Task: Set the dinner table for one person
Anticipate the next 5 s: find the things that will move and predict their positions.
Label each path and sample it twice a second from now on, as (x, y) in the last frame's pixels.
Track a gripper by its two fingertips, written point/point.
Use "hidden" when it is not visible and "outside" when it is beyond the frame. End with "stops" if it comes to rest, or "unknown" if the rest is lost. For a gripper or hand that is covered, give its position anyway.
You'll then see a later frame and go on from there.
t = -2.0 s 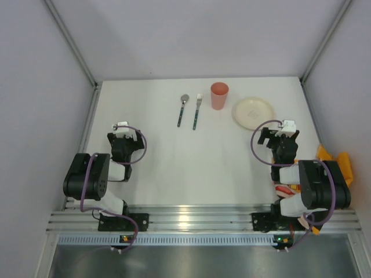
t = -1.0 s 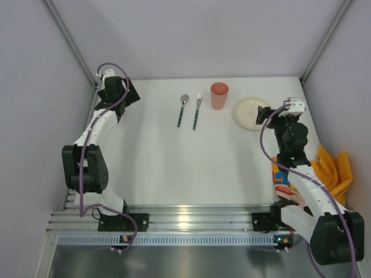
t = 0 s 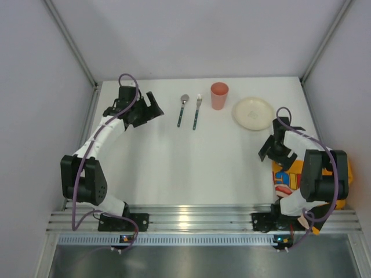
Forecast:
orange Mickey Mouse placemat: (312, 182) (309, 184) (292, 175) (257, 173) (233, 177) (228, 177) (226, 177) (211, 170) (193, 167) stops
pink cup: (219, 96) (219, 96) (219, 96) (217, 94) (214, 92) stops
cream plate: (253, 114) (253, 114) (253, 114) (244, 113) (233, 114) stops
robot's left gripper: (147, 121)/(163, 113) (143, 129)/(159, 122) (138, 133)/(155, 126) (130, 131)/(148, 124) (115, 131)/(134, 122) (159, 139)/(176, 138) (184, 153)/(194, 154) (175, 148)/(175, 148) (143, 144)/(143, 144) (131, 138)/(147, 133) (156, 105)/(170, 100)
robot's right gripper: (264, 160)/(281, 170) (272, 166)/(272, 166) (241, 156)/(241, 156) (190, 160)/(190, 160) (165, 182)/(166, 182) (193, 165)/(211, 155) (238, 154)/(260, 155) (243, 158)/(264, 161) (235, 156)/(255, 160) (230, 145)/(247, 148) (235, 143)/(236, 143)

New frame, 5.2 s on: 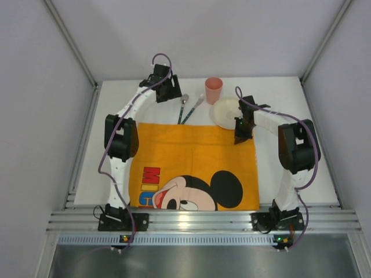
green-handled spoon: (183, 109) (183, 109) (181, 109) (175, 104) (195, 122) (219, 151) (223, 160) (223, 166) stops
robot's left gripper: (167, 100)/(180, 96) (172, 104)/(184, 102) (180, 109)/(182, 109) (175, 102)/(175, 102) (197, 116)/(197, 116) (221, 151)/(221, 151) (220, 163)/(220, 163) (214, 163)/(230, 160) (190, 139)/(205, 133) (166, 142)/(181, 135) (158, 134)/(173, 130)
robot's right gripper: (236, 143)/(236, 143) (240, 135)/(240, 135) (247, 135)/(248, 135) (247, 142)/(250, 142) (240, 136)/(260, 140) (245, 147)/(265, 150) (247, 153)/(268, 156) (245, 145)/(266, 148) (239, 114)/(257, 119) (241, 118)/(253, 121) (248, 113)/(248, 113)

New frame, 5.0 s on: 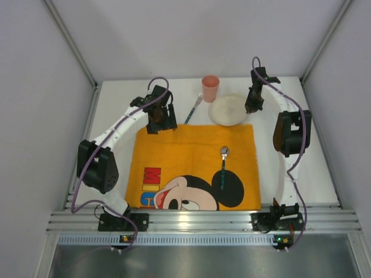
green-handled fork: (194, 109) (194, 109) (194, 109) (194, 109) (194, 109) (193, 109) (187, 106) (172, 106) (154, 132) (155, 164) (155, 164)
cream plate: (229, 109) (218, 134) (202, 163) (197, 170) stops
robot's left gripper: (157, 133)/(173, 129) (143, 127)/(159, 123) (138, 125)/(153, 120) (143, 114)/(158, 109) (179, 99)/(194, 99) (183, 111)/(196, 112) (189, 110)/(189, 110) (167, 86)/(167, 86) (152, 159)/(153, 159) (145, 168)/(163, 165) (146, 153)/(165, 149)
robot's right gripper: (249, 112)/(249, 113) (238, 132)/(238, 132) (220, 161)/(221, 161) (215, 163)/(218, 162) (215, 154)/(234, 151) (251, 140)/(273, 142) (240, 118)/(260, 122) (219, 80)/(233, 89) (213, 80)/(226, 89) (209, 82)/(223, 91) (218, 90)/(219, 91)

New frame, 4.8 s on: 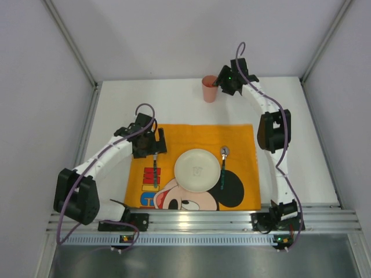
orange Mickey Mouse placemat: (195, 167) (195, 167) (195, 167) (195, 167) (195, 167) (195, 167) (195, 167) (195, 165) (197, 157) (198, 149) (198, 149)
green-handled spoon: (223, 166) (223, 166) (223, 166) (223, 166) (223, 166) (223, 166) (223, 166) (223, 164) (225, 154) (226, 146) (226, 146)
green-handled fork: (155, 164) (155, 164) (155, 164) (155, 164) (155, 164) (155, 164) (155, 164) (156, 163) (158, 155) (160, 148) (160, 148)
pink cup: (210, 88) (225, 102) (241, 118) (241, 126) (238, 131) (239, 131) (239, 131) (239, 129) (239, 120) (239, 112) (239, 112)
cream plate: (197, 170) (197, 170) (197, 170) (197, 170) (197, 170) (197, 170) (197, 170) (197, 168) (199, 159) (201, 151) (201, 151)
robot's left gripper: (146, 156)/(165, 152) (146, 143)/(165, 140) (146, 138)/(166, 135) (147, 140)/(167, 136) (143, 141)/(163, 137) (131, 133)/(149, 127) (129, 139)/(143, 131) (141, 135)/(144, 133) (144, 127)/(144, 127) (144, 121)/(146, 120) (128, 118)/(142, 109)
robot's right gripper: (213, 86)/(221, 90) (228, 83)/(229, 83) (251, 122)/(252, 122) (250, 125)/(251, 125) (237, 129)/(256, 132) (261, 120)/(280, 130) (253, 142)/(263, 152) (252, 140)/(253, 141) (253, 131)/(253, 131) (251, 117)/(257, 122) (262, 116)/(275, 126)

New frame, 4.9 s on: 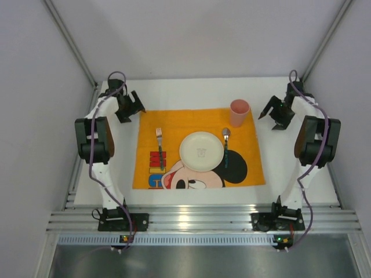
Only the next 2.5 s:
robot's left gripper: (131, 120)/(145, 112) (119, 124)/(136, 118) (124, 125)/(140, 124) (118, 121)/(133, 120) (117, 121)/(132, 119) (117, 124)/(133, 123)
robot's right gripper: (260, 119)/(272, 128) (237, 96)/(255, 102) (242, 128)/(260, 128) (242, 131)/(259, 130) (240, 129)/(258, 129) (242, 133)/(260, 132)

